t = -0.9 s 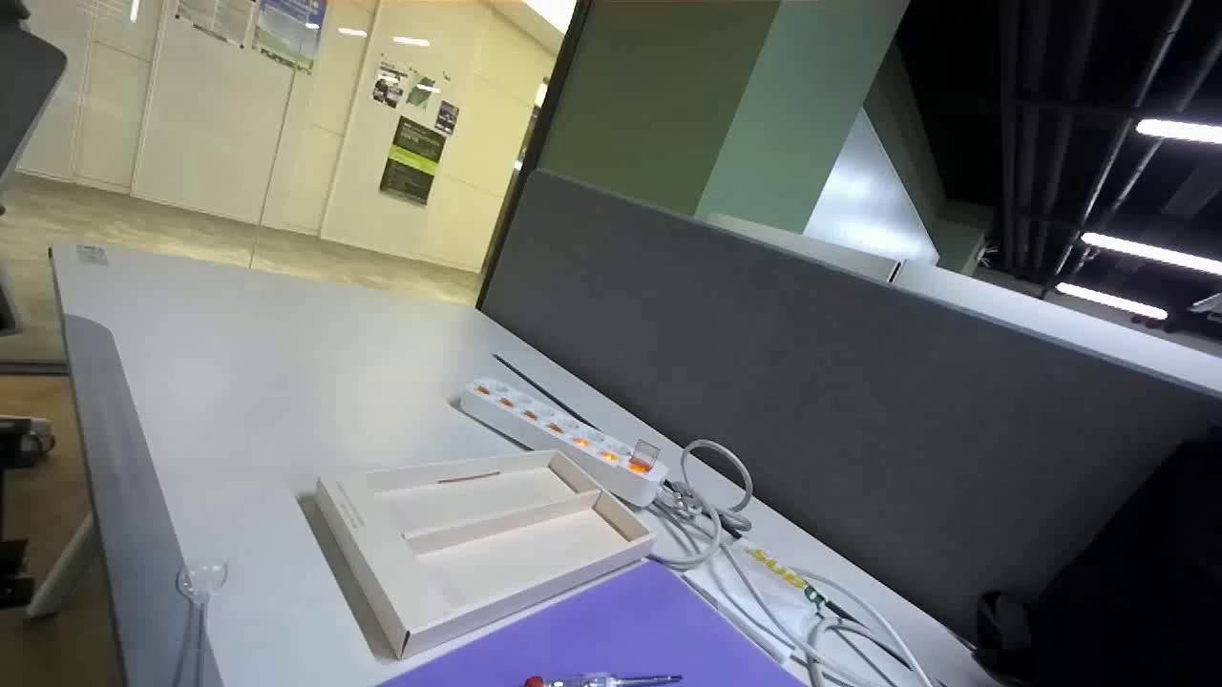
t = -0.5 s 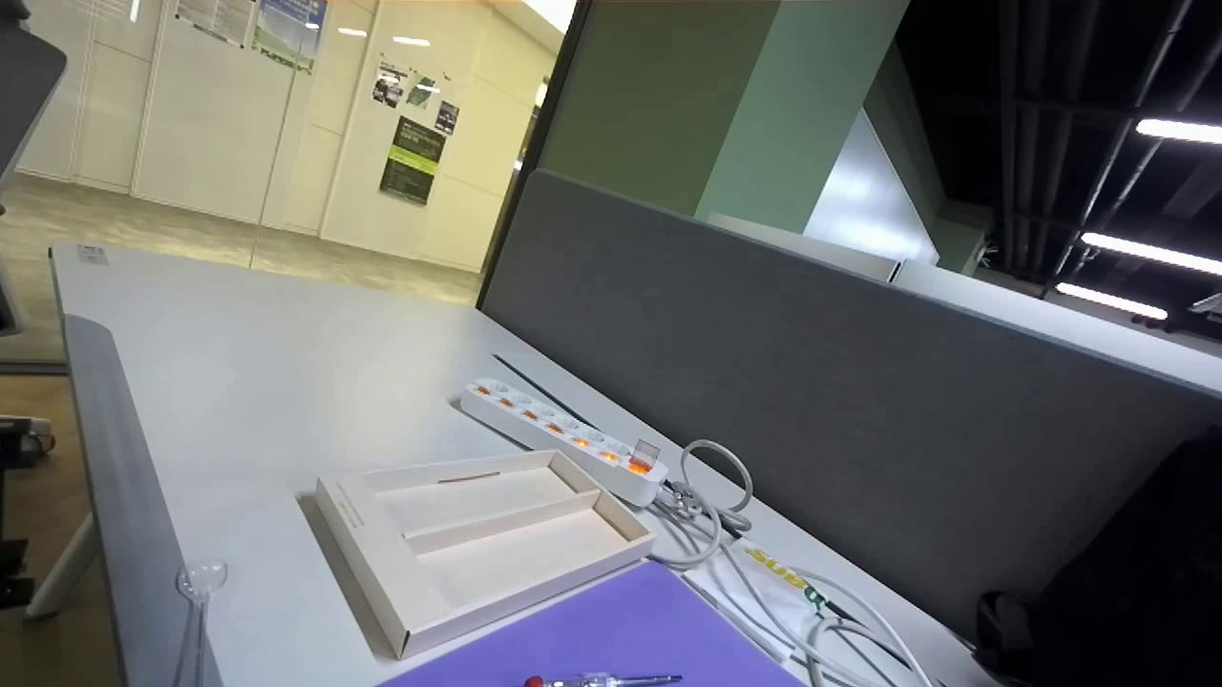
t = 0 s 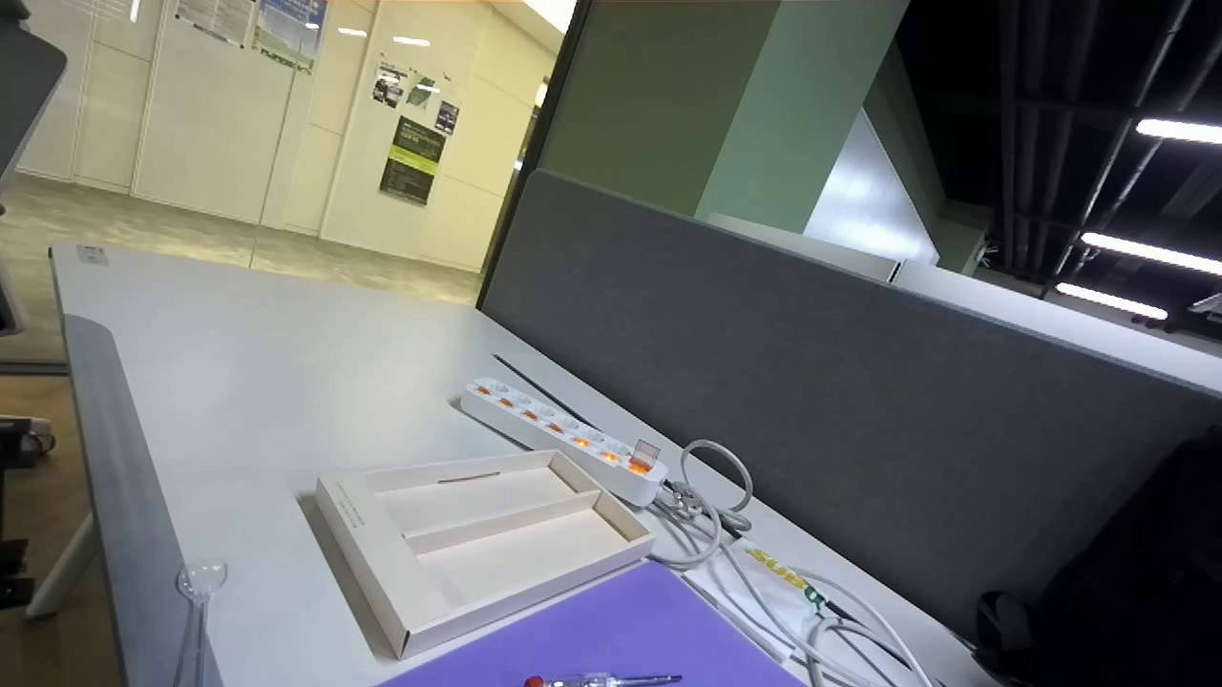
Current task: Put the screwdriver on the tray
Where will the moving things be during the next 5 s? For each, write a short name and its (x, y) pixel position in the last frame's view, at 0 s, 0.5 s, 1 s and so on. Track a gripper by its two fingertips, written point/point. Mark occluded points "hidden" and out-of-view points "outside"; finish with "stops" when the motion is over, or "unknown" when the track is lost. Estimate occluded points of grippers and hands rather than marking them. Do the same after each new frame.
black two-finger gripper: outside outside (659, 127)/(811, 105) (644, 258)/(744, 293) (628, 320)/(716, 372) (614, 414)/(698, 484) (600, 508)/(680, 595) (595, 549)/(671, 627) (590, 590)/(662, 658) (586, 629)/(653, 685) (588, 645)/(645, 685)

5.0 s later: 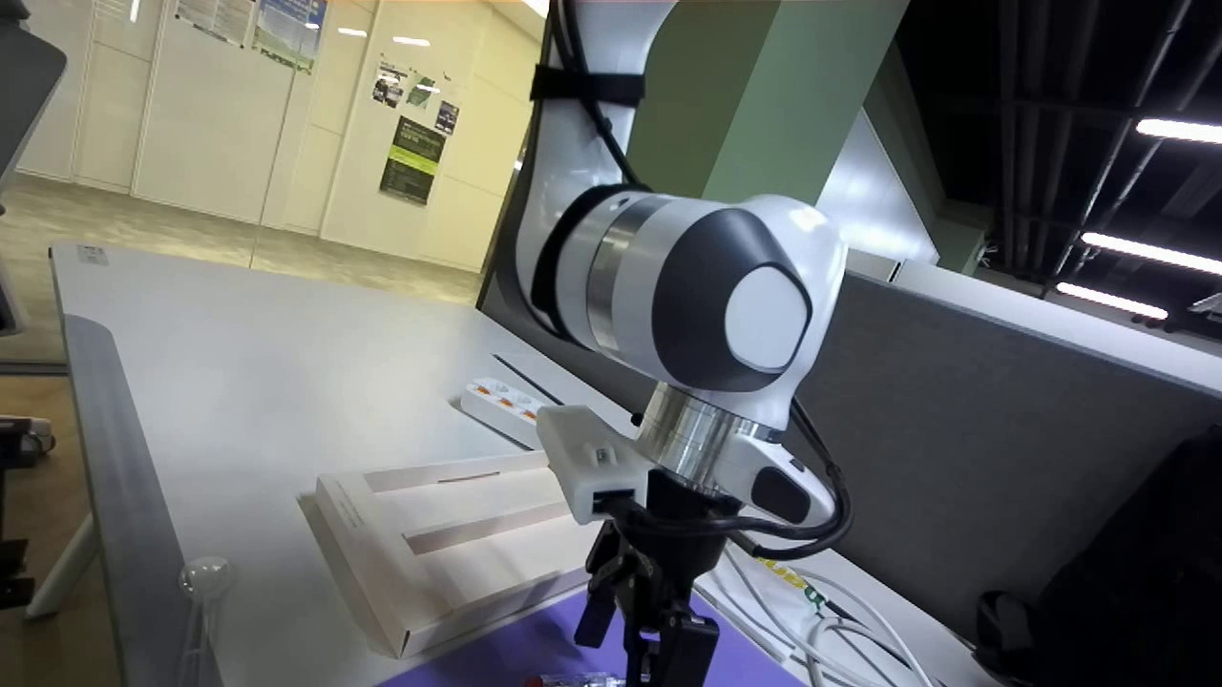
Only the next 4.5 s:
clear screwdriver with red cap: (601, 681) (601, 681) (601, 668) (584, 630) (531, 583) (478, 537) (448, 515) (450, 528) (453, 541) (454, 548)
black two-finger gripper: (588, 645)/(645, 685) (589, 663)/(623, 685) (591, 668)/(600, 678) (573, 633)/(577, 649) (522, 587)/(527, 603) (472, 541)/(477, 556) (440, 513)/(448, 535) (438, 511)/(450, 550) (436, 509)/(451, 566) (435, 508)/(453, 574)

